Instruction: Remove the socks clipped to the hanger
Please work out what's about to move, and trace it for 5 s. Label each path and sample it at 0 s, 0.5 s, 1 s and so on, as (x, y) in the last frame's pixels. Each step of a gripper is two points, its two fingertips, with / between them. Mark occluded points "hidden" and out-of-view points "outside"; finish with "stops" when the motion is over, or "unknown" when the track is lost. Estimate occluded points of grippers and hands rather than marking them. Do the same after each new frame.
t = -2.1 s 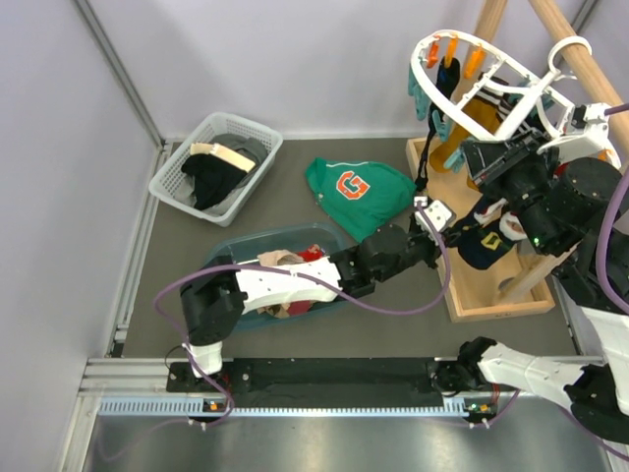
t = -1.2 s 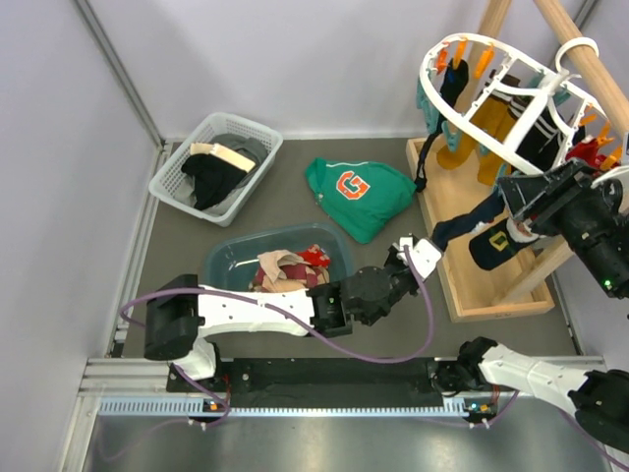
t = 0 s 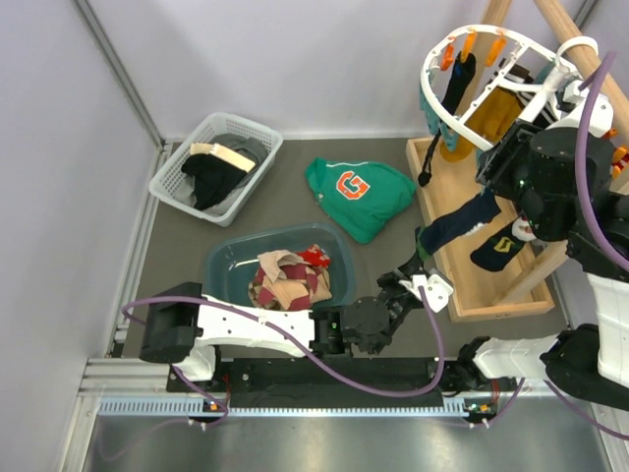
navy sock with green toe: (458, 222) (456, 221) (456, 221) (454, 220) (451, 224) (422, 256) (363, 258) (303, 269) (274, 277) (271, 276) (268, 275)
navy Santa sock: (505, 243) (493, 235) (502, 242) (491, 234) (504, 244) (488, 236) (513, 243) (509, 248) (495, 239) (485, 235) (474, 231)
white round clip hanger: (506, 90) (505, 89) (505, 90) (505, 91) (505, 92) (505, 93) (510, 103) (510, 100) stops
robot's left gripper: (420, 255)/(420, 255) (420, 255)/(420, 255) (420, 255)/(420, 255) (420, 256)/(420, 256) (421, 255)/(421, 255) (418, 256)/(418, 256) (334, 234)/(334, 234) (275, 276)/(275, 276) (240, 283)/(257, 270) (232, 265)/(260, 251) (261, 278)/(282, 272)
robot's right gripper: (483, 154)/(505, 161) (483, 144)/(504, 152) (480, 157)/(502, 164) (475, 161)/(496, 168) (478, 163)/(496, 169) (497, 171)/(498, 171) (505, 180)/(506, 181) (497, 176)/(498, 176) (478, 163)/(479, 163) (473, 158)/(474, 159) (468, 156)/(469, 156)

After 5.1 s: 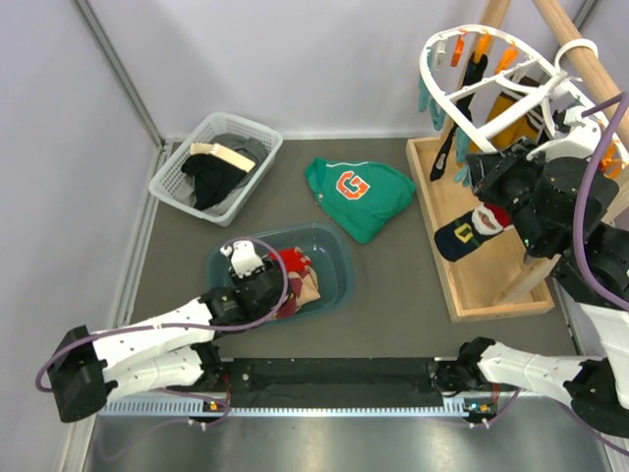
navy Santa sock: (473, 230) (475, 231) (478, 231) (482, 233) (493, 239) (488, 230) (472, 226) (465, 219) (464, 219) stops
white round clip hanger: (512, 96) (507, 93) (502, 89) (498, 86) (503, 90) (509, 95) (518, 101) stops
robot's left gripper: (260, 282)/(278, 276) (251, 249)/(281, 239) (311, 211)/(345, 223) (409, 206)/(438, 234) (453, 214)/(481, 244) (480, 229)/(480, 229) (456, 232)/(456, 232) (438, 225)/(438, 225) (435, 228)/(435, 228) stops
robot's right gripper: (468, 156)/(469, 157) (468, 154)/(470, 155) (458, 150)/(460, 151) (463, 145)/(465, 146) (469, 148)/(472, 150) (464, 148)/(474, 155) (473, 174)/(499, 181) (506, 187)/(535, 194) (497, 178)/(524, 185) (502, 172)/(527, 180) (518, 178)/(542, 187)

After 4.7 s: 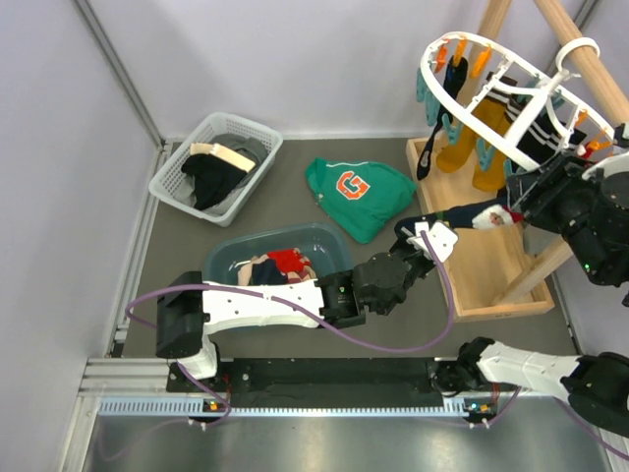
navy Santa sock: (460, 218) (459, 220) (461, 224) (461, 229) (467, 236) (470, 239) (469, 240) (443, 247) (358, 262) (285, 267) (284, 263)
robot's left gripper: (433, 227)/(433, 227) (434, 230)/(434, 230) (438, 240)/(438, 240) (434, 248)/(434, 248) (443, 261)/(443, 261) (445, 264)/(445, 264) (444, 264)/(444, 264) (427, 263)/(427, 263) (345, 229)/(345, 229) (279, 261)/(279, 261) (266, 276)/(279, 273)
robot's right gripper: (509, 175)/(533, 183) (517, 181)/(539, 190) (518, 175)/(538, 184) (516, 173)/(534, 182) (517, 174)/(529, 180) (513, 173)/(529, 182) (519, 176)/(527, 181) (526, 180)/(534, 184) (527, 194)/(535, 197) (503, 200)/(548, 210) (489, 219)/(534, 217)

